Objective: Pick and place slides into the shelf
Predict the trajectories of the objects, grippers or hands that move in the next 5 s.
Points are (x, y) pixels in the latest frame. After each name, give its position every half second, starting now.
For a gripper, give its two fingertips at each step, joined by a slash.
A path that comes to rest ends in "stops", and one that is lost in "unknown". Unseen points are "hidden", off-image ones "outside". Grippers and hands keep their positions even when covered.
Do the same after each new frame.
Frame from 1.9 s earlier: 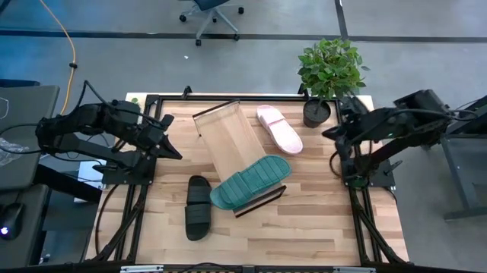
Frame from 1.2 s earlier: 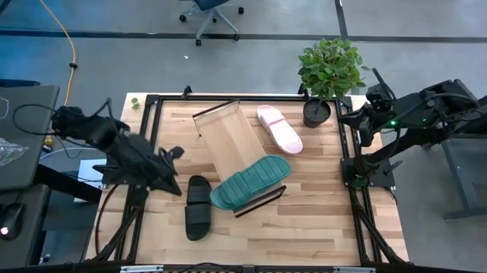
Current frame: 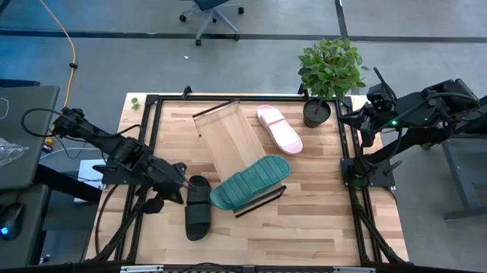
robot's left gripper: (183, 203)/(183, 203) (187, 198)/(187, 198) (189, 198)/(189, 199) (195, 202)/(192, 207) (195, 204)/(192, 209) (194, 205)/(191, 209) (195, 207)/(192, 212) (195, 209)/(192, 213) (194, 211)/(193, 211) stops

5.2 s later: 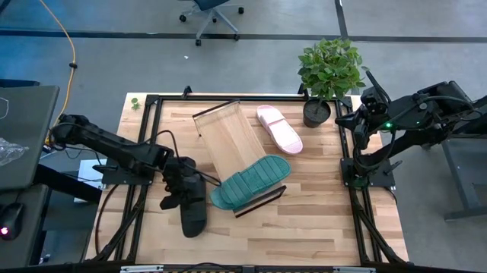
black slide sandal: (193, 204) (190, 198) (180, 194) (179, 176) (179, 155) (188, 141) (196, 127) (205, 120) (212, 118) (216, 114) (229, 112)
robot's left gripper: (189, 208)/(189, 208) (185, 202)/(185, 202) (176, 197)/(176, 197) (169, 182)/(169, 182) (169, 158)/(169, 158) (182, 146)/(182, 146) (191, 128)/(191, 128) (206, 121)/(206, 121) (214, 119)/(214, 119) (217, 114)/(217, 114) (236, 111)/(236, 111)
robot's right gripper: (335, 122)/(335, 121) (334, 123)/(335, 122) (334, 123)/(335, 122) (334, 123)/(335, 122) (335, 122)/(335, 122) (335, 123)/(335, 122) (335, 123)/(335, 123) (334, 123)/(335, 122) (334, 121)/(335, 120) (334, 107)/(334, 106) (332, 116)/(332, 115)

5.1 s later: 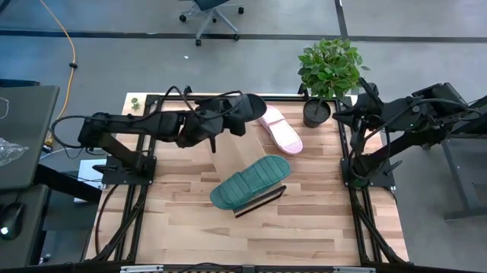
robot's left gripper: (237, 109)/(237, 109) (238, 107)/(238, 107) (234, 111)/(234, 111) (230, 114)/(230, 114) (233, 108)/(233, 108) (234, 111)/(234, 111) (233, 114)/(233, 114) (232, 114)/(232, 114) (230, 114)/(233, 114) stops

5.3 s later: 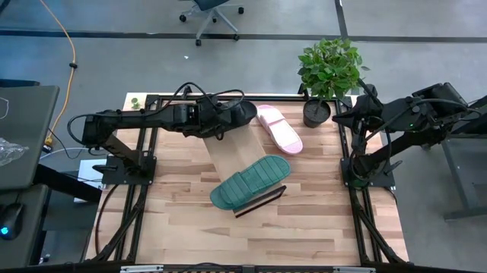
robot's left gripper: (226, 114)/(230, 113) (216, 114)/(220, 114) (220, 104)/(224, 106) (195, 76)/(197, 80) (188, 89)/(188, 95) (182, 88)/(182, 94) (200, 99)/(199, 105) (199, 107)/(199, 114) (201, 106)/(202, 113) (207, 110)/(207, 116) (210, 111)/(210, 118)
robot's right gripper: (332, 120)/(332, 119) (332, 120)/(332, 119) (332, 118)/(332, 117) (332, 106)/(332, 106) (327, 92)/(327, 92) (342, 83)/(342, 82) (328, 104)/(328, 103) (313, 129)/(313, 128) (316, 139)/(316, 139) (310, 137)/(311, 136) (305, 135)/(306, 134)

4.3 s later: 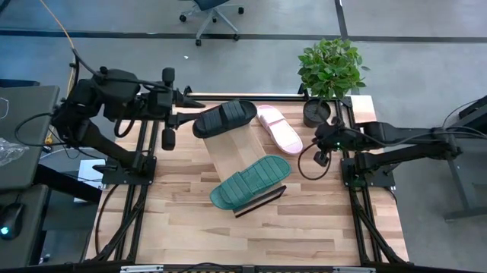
robot's left gripper: (205, 107)/(205, 114) (209, 111)/(210, 117) (209, 113)/(209, 119) (208, 119)/(208, 125) (207, 124)/(206, 130) (204, 127)/(203, 133) (203, 129)/(202, 135) stops
robot's right gripper: (312, 141)/(312, 140) (308, 133)/(309, 133) (303, 133)/(304, 133) (300, 128)/(301, 128) (299, 124)/(299, 125) (290, 124)/(291, 124) (284, 120)/(284, 120) (278, 116)/(279, 118) (274, 117)/(276, 119) (277, 117)/(278, 119) (279, 118)/(280, 120)

